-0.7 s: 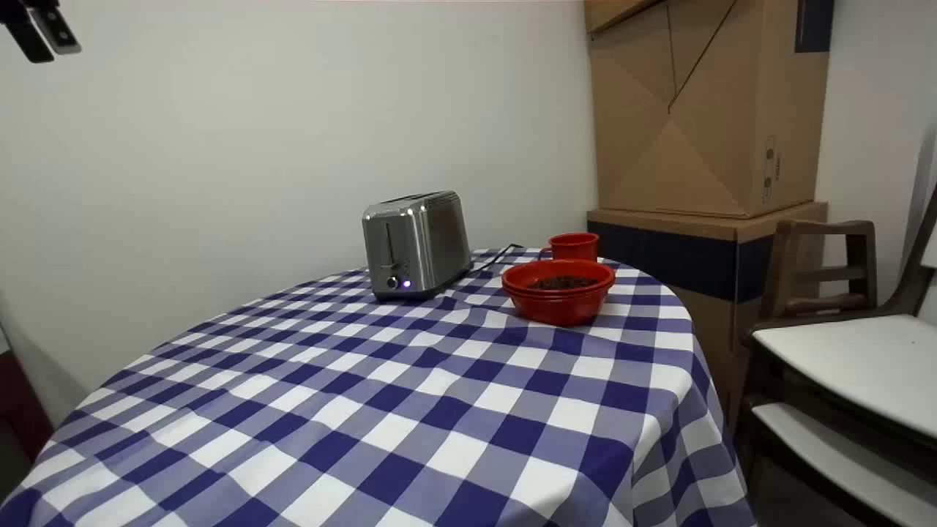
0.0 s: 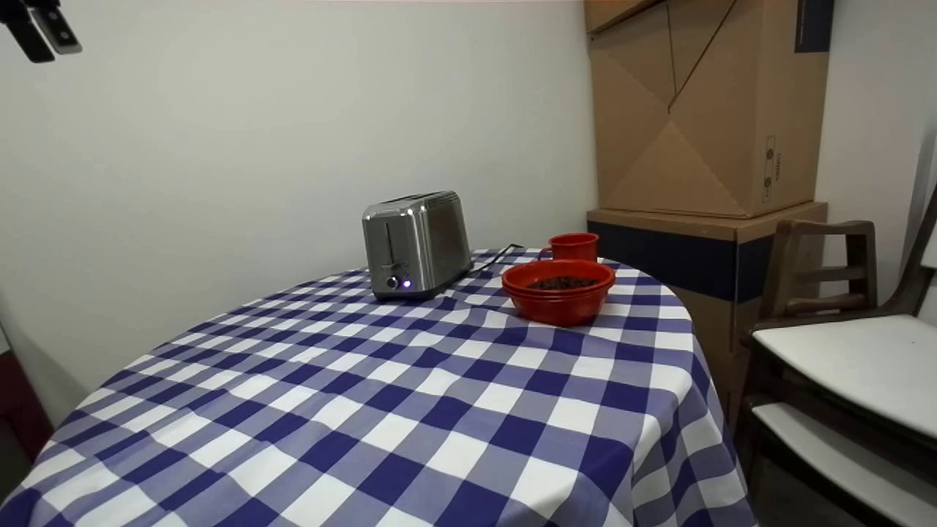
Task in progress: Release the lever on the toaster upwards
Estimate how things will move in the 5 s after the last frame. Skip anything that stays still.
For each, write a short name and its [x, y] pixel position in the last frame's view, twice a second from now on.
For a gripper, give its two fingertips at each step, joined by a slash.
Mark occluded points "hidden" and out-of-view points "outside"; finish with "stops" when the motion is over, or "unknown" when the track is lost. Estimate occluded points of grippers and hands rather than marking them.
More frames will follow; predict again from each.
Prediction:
gripper: [77, 51]/[53, 60] [146, 39]/[120, 44] [286, 56]/[257, 65] [361, 105]/[322, 112] [399, 138]/[354, 148] [431, 164]/[387, 173] [429, 192]/[386, 198] [430, 206]/[387, 210] [438, 212]/[395, 217] [452, 265]/[409, 268] [447, 284]/[403, 288]

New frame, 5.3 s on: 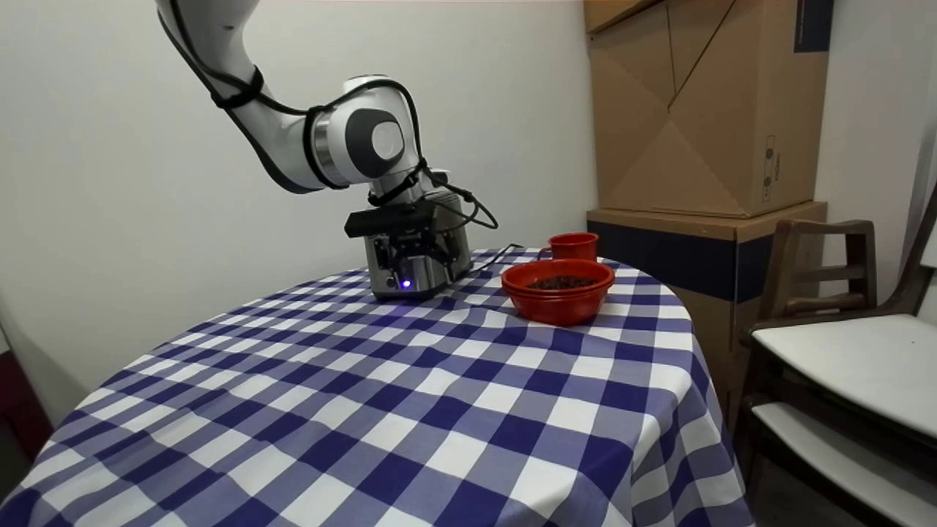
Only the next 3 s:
gripper: [448, 284]/[405, 289] [453, 273]/[411, 280] [443, 273]/[401, 278] [411, 279]/[368, 275] [380, 259]/[341, 254] [344, 228]/[303, 228] [308, 170]/[262, 174]

